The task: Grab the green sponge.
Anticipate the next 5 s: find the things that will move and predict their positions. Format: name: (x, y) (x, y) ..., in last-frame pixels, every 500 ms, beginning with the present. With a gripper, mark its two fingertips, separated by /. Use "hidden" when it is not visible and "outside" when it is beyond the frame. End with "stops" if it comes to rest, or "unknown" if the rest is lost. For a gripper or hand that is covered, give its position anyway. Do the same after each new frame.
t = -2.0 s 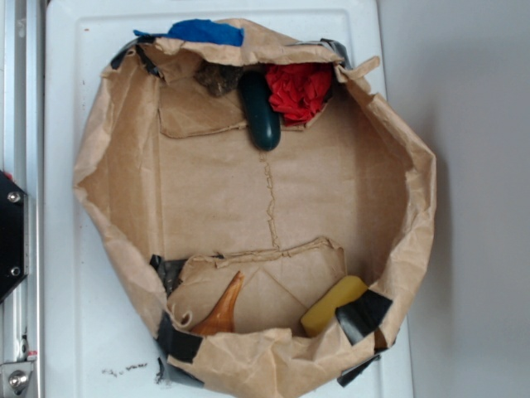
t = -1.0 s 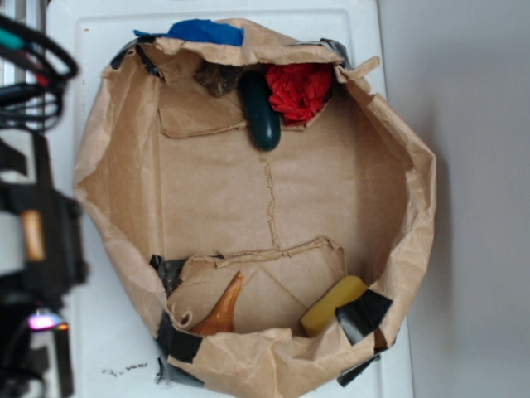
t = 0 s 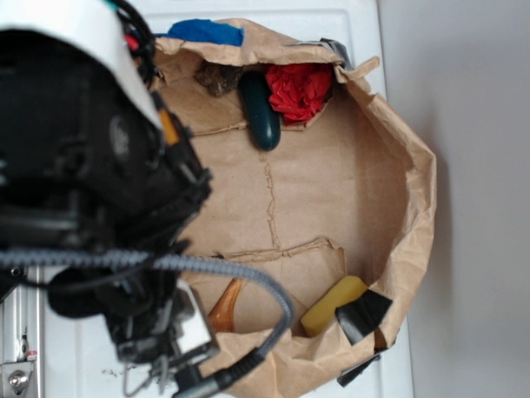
black robot gripper: (197, 340)/(157, 240) (230, 323)/(188, 230) (285, 315)/(252, 227) (325, 284)/(290, 204) (328, 283)/(293, 206) (322, 290)/(286, 215) (311, 286)/(276, 214) (298, 276)/(267, 210) (303, 309)/(277, 244) (312, 318)/(285, 252) (322, 314)/(288, 249)

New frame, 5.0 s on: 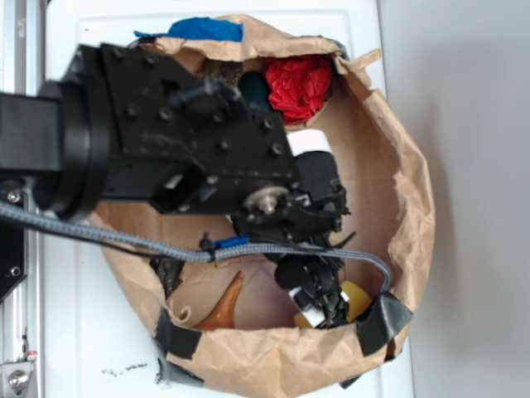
yellow and green sponge: (334, 310) (334, 312) (335, 313) (336, 315) (337, 316) (338, 316) (340, 315) (337, 313) (329, 296) (329, 308) (332, 315)
black robot gripper: (322, 314)/(288, 249) (333, 312)/(296, 249) (340, 322)/(302, 261) (346, 328)/(309, 271) (352, 334)/(316, 280) (359, 332)/(324, 281) (367, 331)/(331, 282) (359, 325)/(333, 292) (340, 264)/(316, 242) (320, 274)/(289, 236) (319, 308)/(274, 244)

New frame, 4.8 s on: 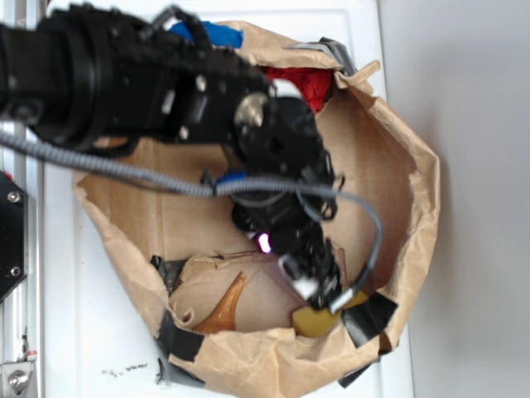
yellow and green sponge: (330, 313) (334, 318) (335, 321) (335, 323) (335, 323) (334, 323) (333, 321) (333, 318) (331, 316) (324, 318) (321, 319)
black robot gripper: (315, 293)/(269, 232) (326, 330)/(280, 261) (336, 341)/(290, 278) (342, 340)/(296, 281) (351, 339)/(308, 283) (362, 339)/(322, 286) (364, 333)/(335, 294) (364, 326)/(343, 301) (362, 320)/(341, 296) (354, 329)/(325, 291) (348, 336)/(308, 282)

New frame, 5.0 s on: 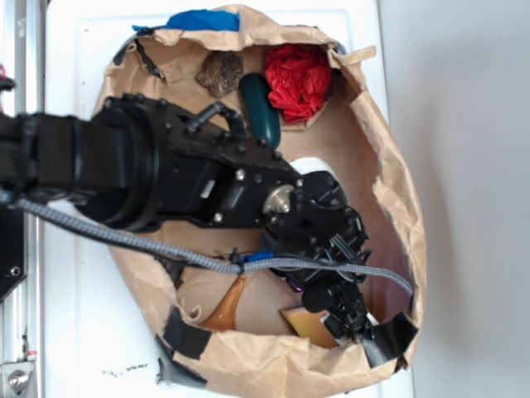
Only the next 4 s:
yellow and green sponge: (321, 319) (321, 319) (321, 319) (320, 318) (320, 317) (320, 315) (307, 310) (280, 268) (259, 212)
black robot gripper: (348, 336)/(308, 282) (350, 338)/(311, 283) (351, 339)/(314, 285) (353, 341)/(316, 286) (352, 336)/(324, 295) (350, 330)/(328, 302) (335, 320)/(314, 294) (307, 264)/(284, 244) (287, 203)/(262, 184)

